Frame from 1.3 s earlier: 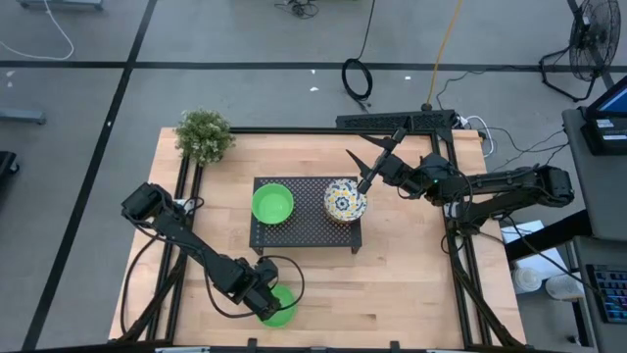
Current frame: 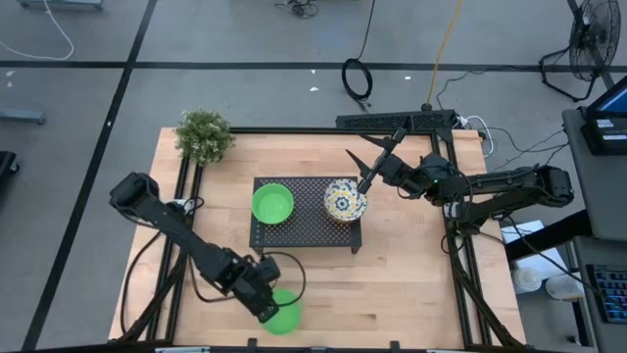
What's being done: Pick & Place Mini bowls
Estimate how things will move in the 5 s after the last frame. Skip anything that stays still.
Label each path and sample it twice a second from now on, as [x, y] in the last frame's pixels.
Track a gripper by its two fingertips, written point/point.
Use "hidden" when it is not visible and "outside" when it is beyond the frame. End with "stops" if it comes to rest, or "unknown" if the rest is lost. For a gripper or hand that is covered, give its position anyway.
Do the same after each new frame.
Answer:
green mini bowl: [280, 311] [271, 254] [262, 197] [265, 200] [270, 205] stops
robot's left gripper: [273, 293]/[273, 294] [267, 238]/[267, 238] [248, 186]/[248, 186] [248, 188]/[248, 189] [251, 193]/[254, 196] [254, 183]/[255, 188] [250, 206]/[251, 211] [242, 212]/[241, 217] [242, 207]/[241, 211] stops
robot's right gripper: [347, 148]/[357, 133] [347, 148]/[357, 133] [348, 147]/[358, 133] [348, 147]/[358, 133] [348, 147]/[358, 133] [347, 148]/[357, 133] [338, 177]/[342, 160] [366, 184]/[368, 169] [384, 194]/[387, 181] [382, 199]/[384, 186] [382, 199]/[384, 186]

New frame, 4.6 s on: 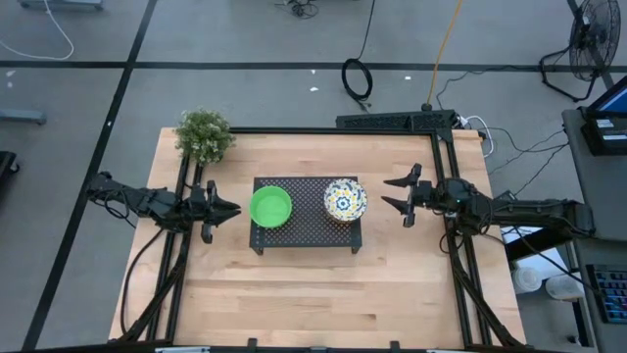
robot's right gripper: [382, 199]/[384, 186] [382, 199]/[384, 186] [385, 203]/[387, 190] [397, 204]/[396, 189] stops

